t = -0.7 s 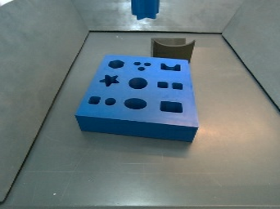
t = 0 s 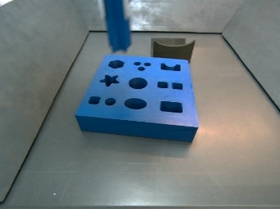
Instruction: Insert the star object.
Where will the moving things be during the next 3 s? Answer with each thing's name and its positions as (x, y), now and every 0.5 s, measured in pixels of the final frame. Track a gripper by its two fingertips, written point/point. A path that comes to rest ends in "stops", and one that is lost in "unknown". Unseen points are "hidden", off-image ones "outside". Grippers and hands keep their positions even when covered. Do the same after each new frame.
blue star peg: (117, 23) (107, 50) (108, 60) (103, 61) (104, 65) (104, 75) (105, 82)
blue block with shaped holes: (138, 97) (138, 97) (138, 97) (138, 97) (136, 96) (135, 99) (137, 104)
gripper: (126, 16)/(103, 17) (113, 50)/(95, 50) (113, 60)/(98, 57) (103, 61)/(92, 56) (106, 68)/(96, 61) (105, 80)/(96, 73) (106, 89)/(97, 81)

